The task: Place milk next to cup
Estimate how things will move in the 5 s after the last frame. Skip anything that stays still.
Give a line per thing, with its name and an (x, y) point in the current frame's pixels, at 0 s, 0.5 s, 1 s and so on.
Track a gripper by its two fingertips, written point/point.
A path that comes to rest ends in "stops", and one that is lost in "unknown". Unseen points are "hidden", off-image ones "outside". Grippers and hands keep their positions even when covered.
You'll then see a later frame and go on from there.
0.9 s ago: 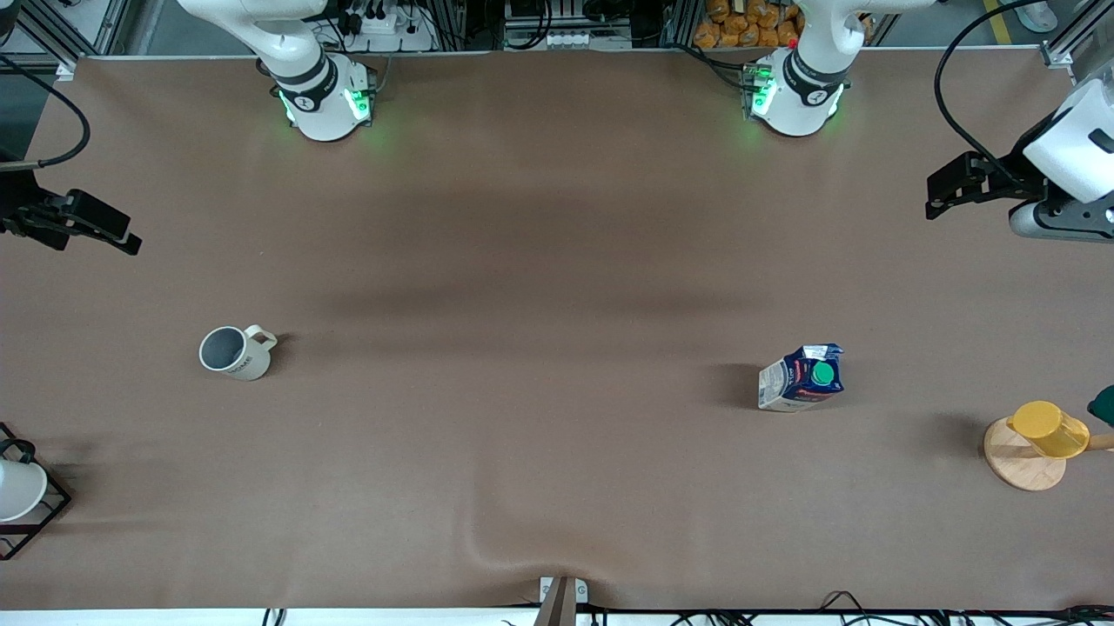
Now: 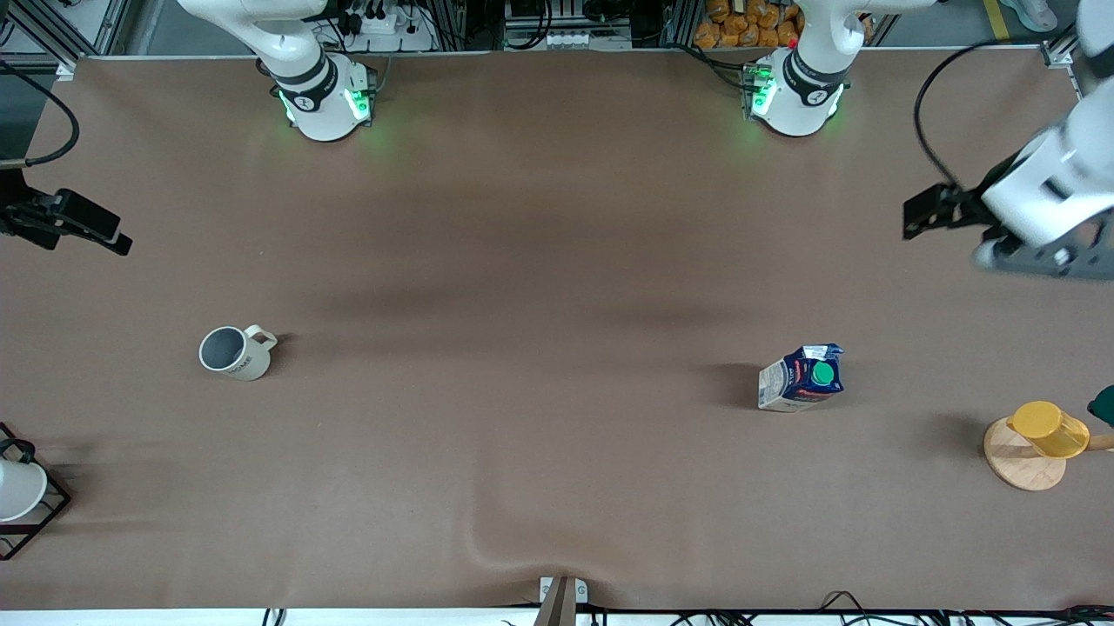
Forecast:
grey mug: (237, 351) (237, 351) (237, 351) (237, 351) (238, 351) (251, 347) (353, 343) (423, 338) (490, 333) (548, 329) (548, 332)
blue and white milk carton: (801, 377) (801, 377) (801, 377) (801, 377) (801, 377) (801, 377) (799, 377) (808, 368) (817, 357) (819, 345) (755, 308)
robot's left gripper: (906, 236)/(979, 242) (867, 296)/(933, 304) (835, 327)/(897, 334) (827, 342)/(888, 348) (801, 369)/(859, 373) (794, 371)/(850, 376) (789, 368)/(828, 371) (804, 368)/(824, 370) (845, 348)/(864, 349) (833, 330)/(853, 330) (768, 295)/(788, 295)
robot's right gripper: (60, 244)/(126, 249) (66, 287)/(124, 286) (120, 334)/(171, 333) (164, 349)/(205, 349) (196, 353)/(219, 353) (215, 346)/(217, 346) (319, 335)/(320, 336) (452, 311)/(454, 312) (523, 315)/(524, 316) (521, 311)/(534, 322) (482, 296)/(518, 330)

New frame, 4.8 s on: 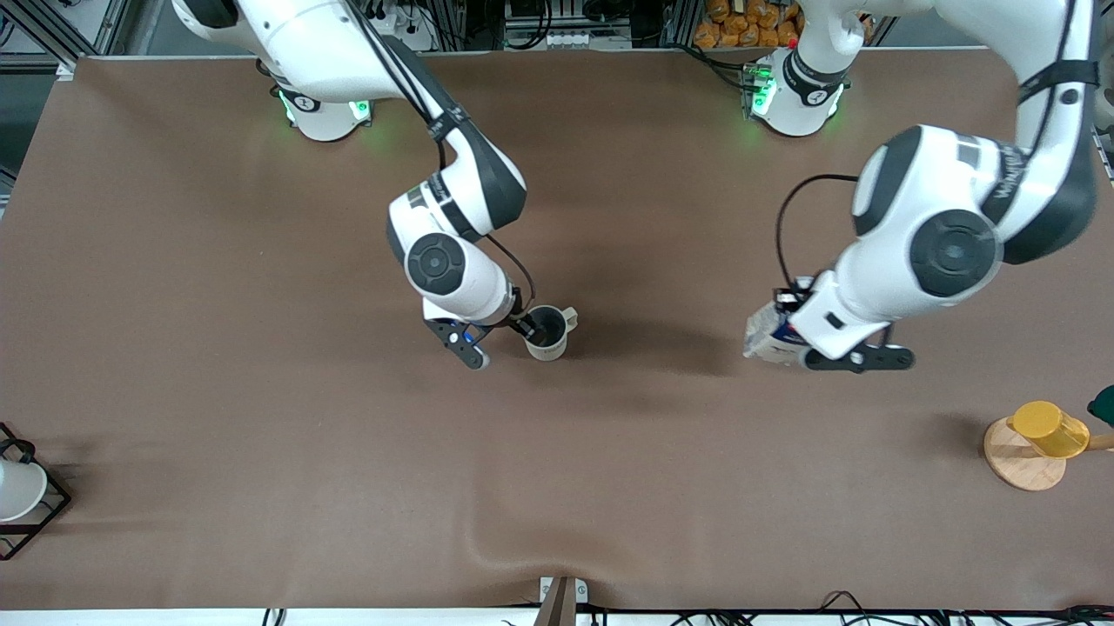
blue and white milk carton: (785, 327) (696, 271) (610, 239) (556, 247) (553, 267) (550, 278) stops
robot's left gripper: (793, 309)/(812, 309) (705, 259)/(723, 258) (585, 208)/(602, 204) (543, 226)/(559, 222) (543, 245)/(558, 242) (541, 257)/(557, 254) (539, 264)/(554, 261) (540, 268)/(557, 265) (516, 269)/(566, 261) (551, 265)/(608, 252) (711, 345)/(773, 328)
robot's right gripper: (505, 304)/(535, 331) (375, 293)/(419, 326) (230, 307)/(281, 329) (146, 309)/(200, 324) (112, 242)/(170, 254) (104, 225)/(162, 237) (59, 234)/(123, 248) stops

